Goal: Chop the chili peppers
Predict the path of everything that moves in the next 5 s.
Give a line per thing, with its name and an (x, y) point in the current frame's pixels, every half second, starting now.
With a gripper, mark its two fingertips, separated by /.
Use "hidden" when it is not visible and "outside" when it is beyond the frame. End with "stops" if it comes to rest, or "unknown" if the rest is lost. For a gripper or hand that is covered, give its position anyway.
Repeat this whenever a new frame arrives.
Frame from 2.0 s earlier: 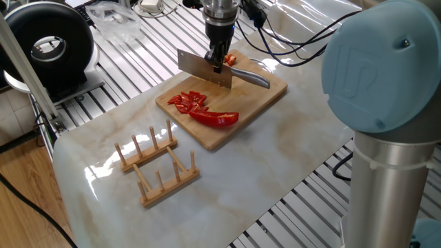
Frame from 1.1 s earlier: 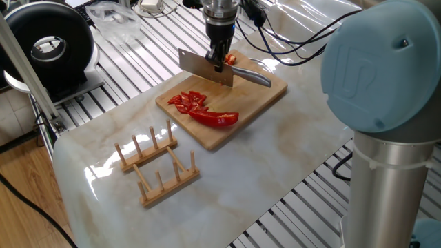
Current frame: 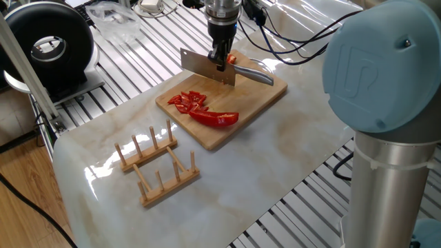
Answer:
steel cleaver: (222, 69) (223, 68) (223, 68) (224, 67) (224, 67) (226, 66) (227, 65) (228, 64) stops
gripper: (221, 70)/(221, 70) (222, 70)/(222, 70) (222, 69)/(223, 69) (223, 69)/(223, 68) (223, 68)/(223, 68) (225, 67)/(225, 67) (226, 66)/(226, 66) (227, 65)/(227, 65) (227, 64)/(227, 64) stops

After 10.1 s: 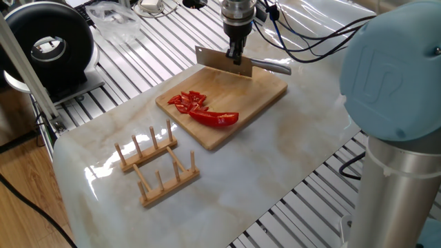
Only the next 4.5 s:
steel cleaver: (238, 63) (233, 63) (225, 67) (222, 69) (221, 72) (214, 89) (219, 97) (223, 105) (224, 108) (225, 103)
gripper: (237, 64)/(237, 64) (234, 64)/(234, 64) (224, 68)/(224, 68) (218, 71)/(218, 71) (220, 72)/(221, 72) (215, 87)/(215, 87) (217, 99)/(218, 99) (222, 106)/(222, 106) (223, 109)/(223, 109) (227, 99)/(227, 98)

